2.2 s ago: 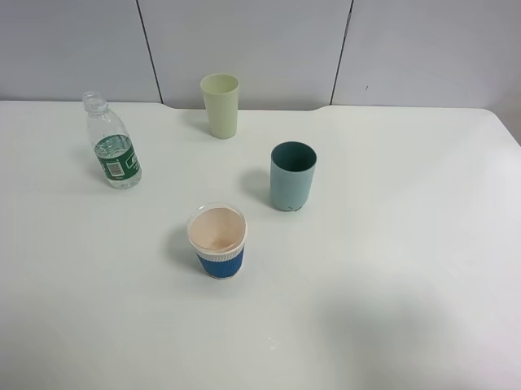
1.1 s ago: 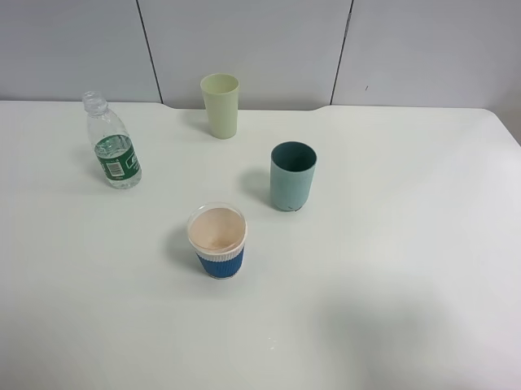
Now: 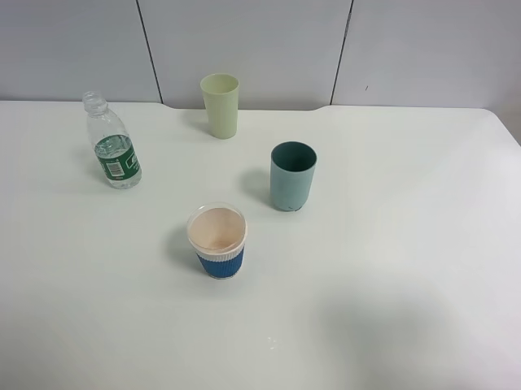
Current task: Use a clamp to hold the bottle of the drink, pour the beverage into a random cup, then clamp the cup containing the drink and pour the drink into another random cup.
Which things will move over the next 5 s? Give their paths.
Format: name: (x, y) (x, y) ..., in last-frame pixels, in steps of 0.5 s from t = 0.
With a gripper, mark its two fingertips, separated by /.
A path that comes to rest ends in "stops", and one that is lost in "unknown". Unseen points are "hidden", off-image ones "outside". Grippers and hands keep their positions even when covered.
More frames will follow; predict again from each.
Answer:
black gripper: outside outside outside outside outside outside (83, 184)/(42, 161) (116, 174)/(77, 155) (136, 170)/(92, 155) (144, 164)/(97, 151) (147, 162)/(99, 148)

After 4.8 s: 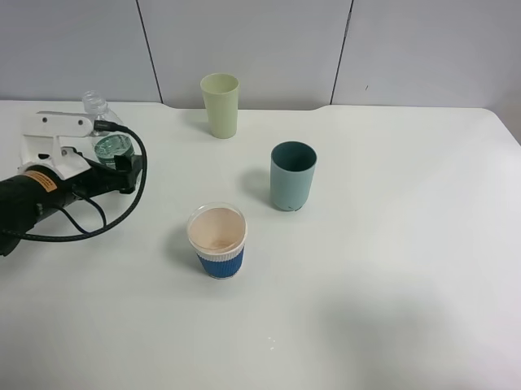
clear bottle with green label: (113, 143) (113, 143) (113, 143) (117, 142) (103, 121) (91, 97) (116, 91) (160, 92) (206, 100) (229, 110) (228, 111)
black gripper: (142, 163)/(96, 149) (152, 161)/(102, 147) (150, 156)/(100, 143) (140, 153)/(109, 144) (128, 131)/(96, 123) (118, 112)/(85, 102) (143, 110)/(109, 94) (181, 111)/(151, 89) (221, 123)/(198, 92) (240, 135)/(222, 97) (235, 137)/(223, 96)

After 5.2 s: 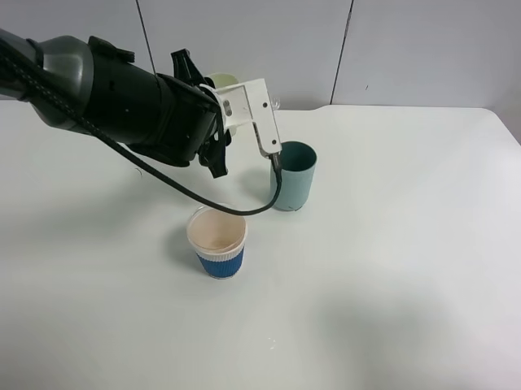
clear bottle with green label: (225, 110) (228, 107) (229, 104) (231, 96) (232, 89) (233, 86) (233, 83) (233, 81) (232, 79) stops
black gripper: (230, 136)/(221, 94) (230, 133)/(224, 89) (228, 130)/(224, 81) (227, 120)/(226, 71) (227, 111)/(229, 62) (225, 108)/(232, 59) (224, 104)/(235, 56) (224, 102)/(236, 55) (223, 100)/(237, 53) stops

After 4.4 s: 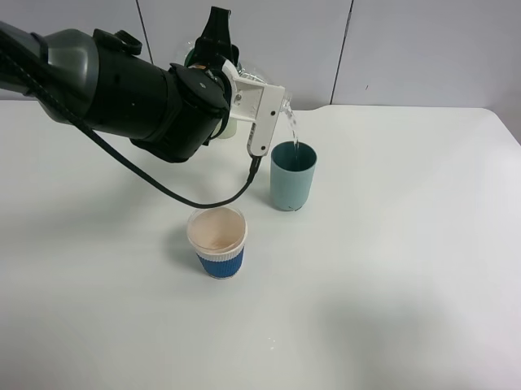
clear bottle with green label: (230, 78) (230, 78) (230, 77) (230, 76) (230, 74) (230, 72) (230, 69) (230, 65) (232, 61) (234, 56) (239, 50)
black gripper: (221, 98)/(237, 51) (221, 98)/(237, 51) (221, 98)/(238, 50) (221, 96)/(238, 49) (221, 93)/(239, 47) (220, 92)/(240, 46) (219, 89)/(241, 44) (219, 84)/(242, 40) (219, 80)/(245, 38) (221, 77)/(249, 36) (225, 70)/(254, 33)

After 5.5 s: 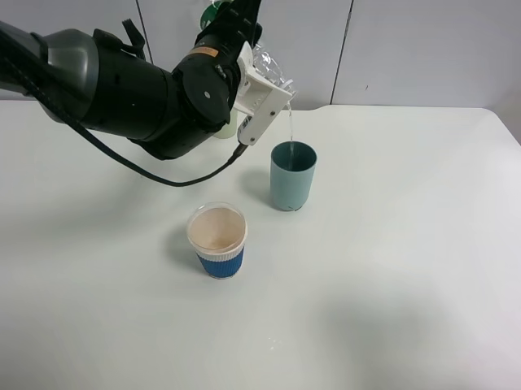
clear bottle with green label: (243, 45) (243, 45) (229, 40) (204, 31) (152, 36) (105, 56) (84, 65) (82, 69) (91, 84) (104, 100) (117, 120)
black gripper: (229, 63)/(260, 28) (230, 65)/(257, 26) (226, 60)/(236, 24) (218, 50)/(201, 21) (178, 58)/(147, 34) (137, 75)/(102, 57) (116, 79)/(79, 66) (111, 83)/(76, 71) (120, 98)/(85, 87) (131, 115)/(97, 104) (142, 134)/(109, 123)

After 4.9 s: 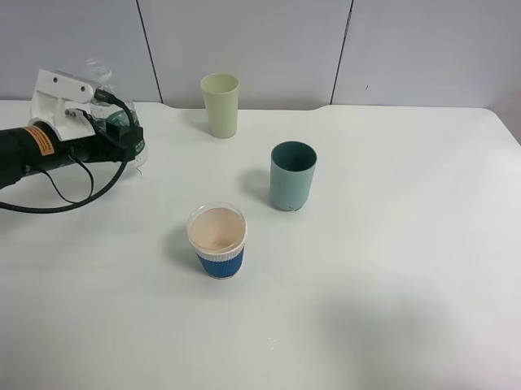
clear bottle with green label: (118, 117) (113, 129) (115, 133) (118, 144) stops
black gripper: (143, 132)/(111, 121) (137, 139)/(105, 130) (138, 148)/(107, 135) (142, 158)/(111, 145) (140, 157)/(110, 145) (140, 156)/(107, 143) (145, 156)/(98, 140) (139, 149)/(89, 133) (117, 121)/(60, 113) (62, 82)/(19, 76) (22, 58)/(0, 50)

